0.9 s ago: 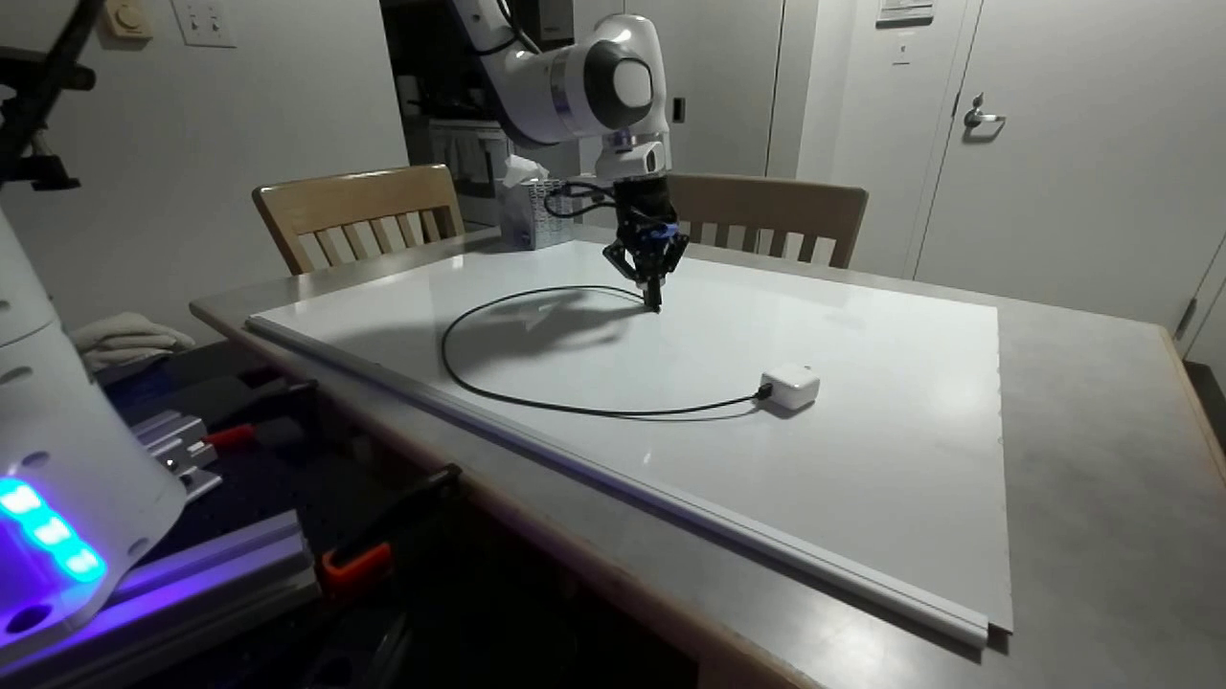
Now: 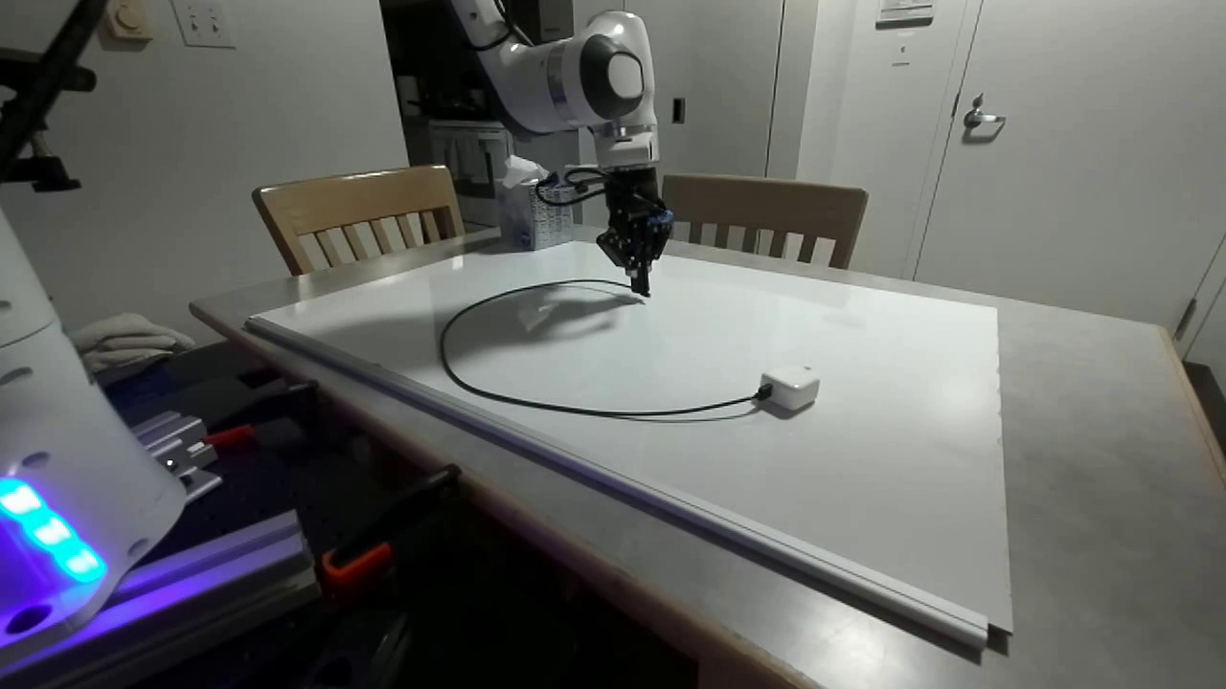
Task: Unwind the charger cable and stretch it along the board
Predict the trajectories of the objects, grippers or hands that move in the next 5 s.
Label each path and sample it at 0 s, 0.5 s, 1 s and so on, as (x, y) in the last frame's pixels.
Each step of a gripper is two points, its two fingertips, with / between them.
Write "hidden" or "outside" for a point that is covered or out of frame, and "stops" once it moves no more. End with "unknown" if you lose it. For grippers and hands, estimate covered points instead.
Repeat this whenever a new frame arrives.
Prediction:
gripper: (640, 288)/(643, 288) (636, 281)/(638, 280) (624, 260)/(625, 259) (604, 241)/(605, 240) (599, 242)/(600, 241) (577, 235)/(576, 234) (575, 228)/(574, 227) (548, 224)/(547, 223) (541, 225)/(539, 224) (523, 221)/(521, 220) (500, 231)/(497, 231)

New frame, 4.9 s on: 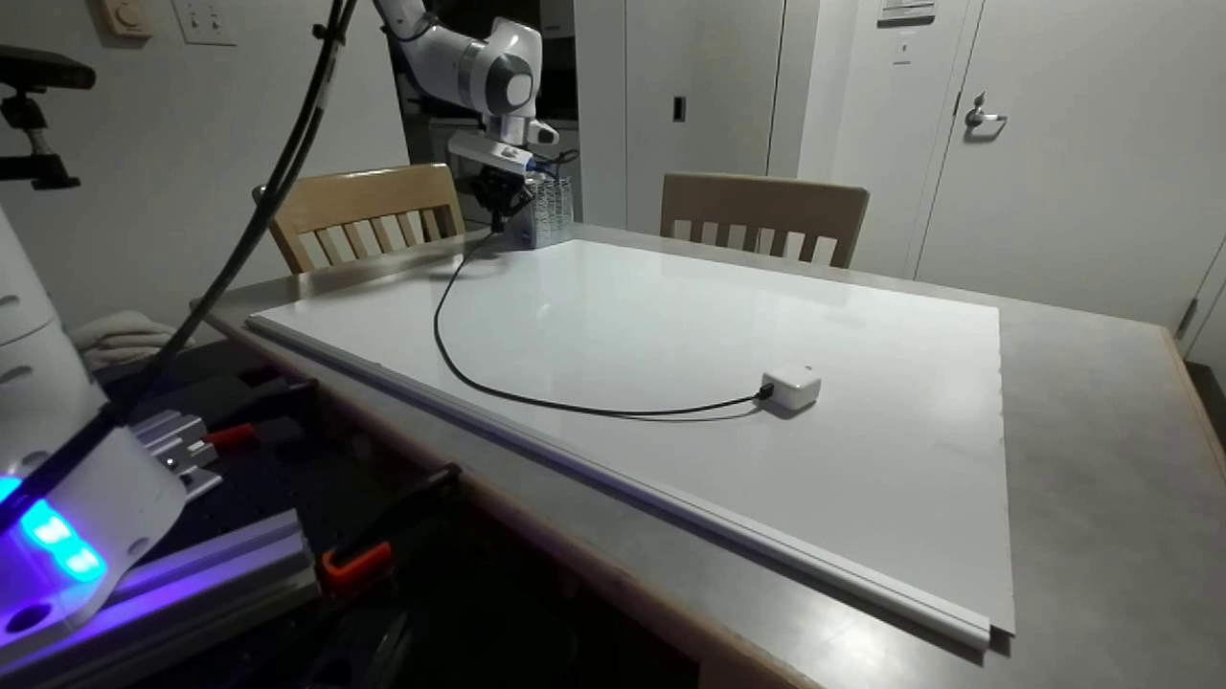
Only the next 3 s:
gripper: (500, 231)/(498, 230) (497, 231)/(495, 230) (457, 228)/(454, 227) (457, 229)/(454, 228) (439, 231)/(436, 231) (436, 235)/(425, 232) (451, 219)/(415, 210)

